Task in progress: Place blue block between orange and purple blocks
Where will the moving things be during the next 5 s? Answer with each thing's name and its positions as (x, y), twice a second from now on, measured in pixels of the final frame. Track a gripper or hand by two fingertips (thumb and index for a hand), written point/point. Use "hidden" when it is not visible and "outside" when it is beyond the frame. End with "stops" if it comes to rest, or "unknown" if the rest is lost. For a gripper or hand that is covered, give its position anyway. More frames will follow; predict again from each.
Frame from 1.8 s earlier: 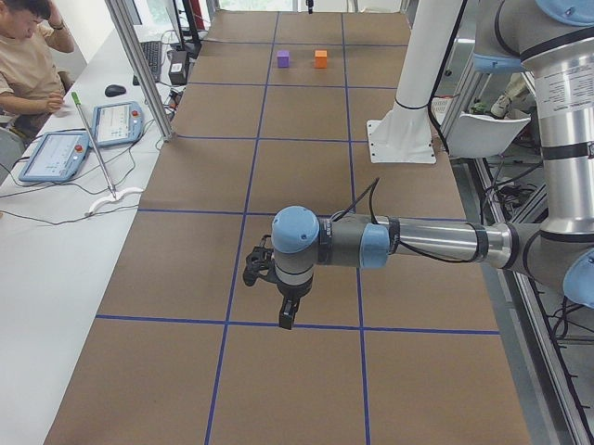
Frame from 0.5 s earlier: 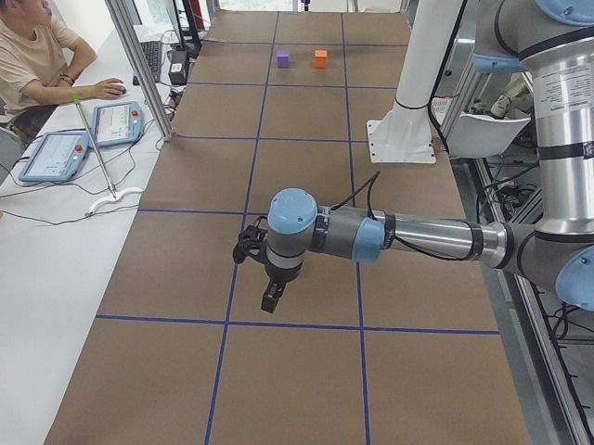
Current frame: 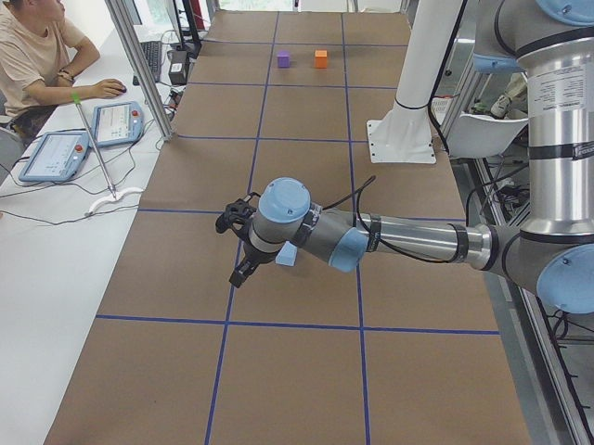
light blue block: (286, 252) (286, 252) (286, 252) (286, 252) (286, 252) (286, 249) (283, 235) (271, 188) (276, 146) (281, 134) (282, 135)
robot's left gripper: (239, 281)/(261, 256) (245, 266)/(263, 240) (266, 253)/(276, 229) (278, 253)/(285, 231) (281, 261)/(287, 239) (286, 259)/(292, 239) (283, 245)/(288, 232) (268, 199)/(273, 187) (277, 151)/(280, 141) (282, 139)/(283, 130) (283, 140)/(285, 129)

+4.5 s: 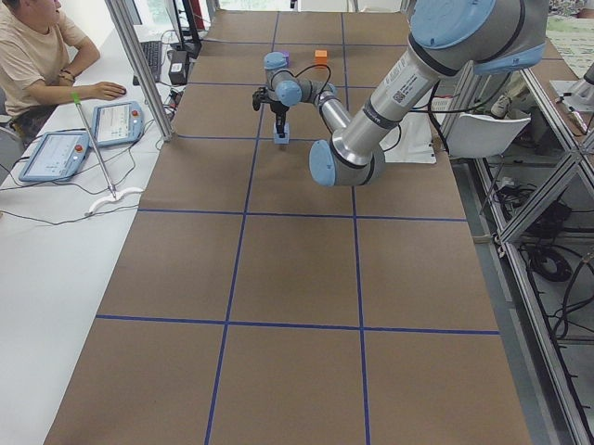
light blue block: (281, 133) (282, 135) (282, 136) (282, 137) (282, 137) (282, 137) (282, 137) (282, 137) (282, 137) (281, 128) (278, 100)
human hand on the left: (117, 86)/(125, 89) (117, 86)/(125, 89) (117, 86)/(125, 89) (117, 86)/(124, 89) (117, 86)/(125, 89) (117, 86)/(125, 89) (115, 85)/(124, 87) (110, 82)/(118, 82) (87, 66)/(96, 67) (72, 56)/(82, 57) outside
human hand on the right: (58, 85)/(56, 92) (58, 85)/(56, 92) (58, 85)/(56, 92) (58, 85)/(56, 92) (58, 85)/(56, 92) (58, 85)/(56, 92) (58, 85)/(56, 92) (57, 84)/(55, 90) (50, 72)/(52, 81) (46, 65)/(49, 75) outside
robot's left gripper: (282, 139)/(283, 130) (283, 140)/(285, 129) (275, 131)/(279, 118) (256, 136)/(265, 122) (244, 169)/(254, 153) (242, 239)/(257, 221) (239, 314)/(260, 288) (241, 324)/(263, 297) (241, 325)/(263, 297) (242, 327)/(264, 299) (244, 331)/(266, 303)
robot's right gripper: (292, 11)/(288, 3) (293, 11)/(289, 3) (290, 11)/(285, 3) (276, 21)/(274, 14) (274, 51)/(273, 45) (279, 89)/(279, 79) (274, 119)/(275, 107) (278, 136)/(279, 123) (284, 141)/(284, 128) (284, 141)/(284, 131) (276, 126)/(277, 118)

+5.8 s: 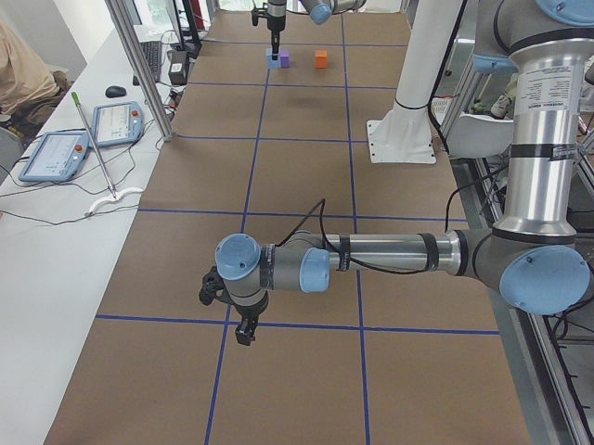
light blue block: (273, 58) (279, 48) (289, 47) (299, 52) (301, 57) stops
robot's left gripper: (251, 338)/(264, 305) (249, 334)/(262, 301) (247, 329)/(260, 297) (245, 326)/(259, 295) (245, 324)/(259, 293) (244, 323)/(258, 292) (245, 325)/(259, 294) (250, 330)/(264, 298) stops
robot's right gripper: (275, 63)/(274, 57) (284, 47)/(283, 41) (296, 47)/(296, 41) (301, 56)/(300, 50) (303, 61)/(302, 54) (302, 62)/(302, 52) (299, 53)/(298, 44) (297, 21)/(295, 13) (307, 6)/outside stops

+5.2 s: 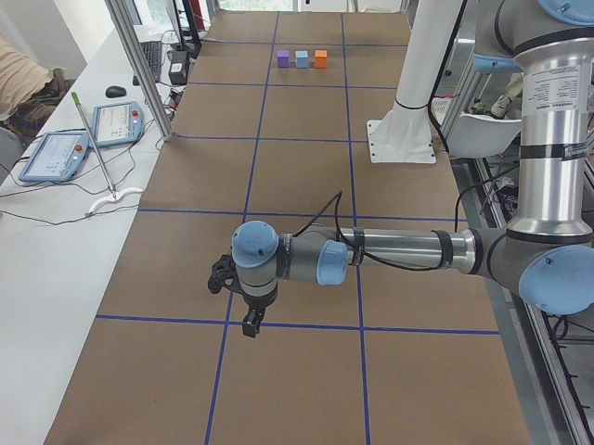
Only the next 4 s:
human hand on the left: outside (63, 42)/(71, 46) (72, 46)/(79, 50) (88, 54)/(94, 57) (103, 61)/(109, 63) stops
human hand on the right: outside (63, 55)/(63, 63) (61, 60)/(60, 68) (57, 70)/(56, 77) (54, 79)/(51, 85) stops

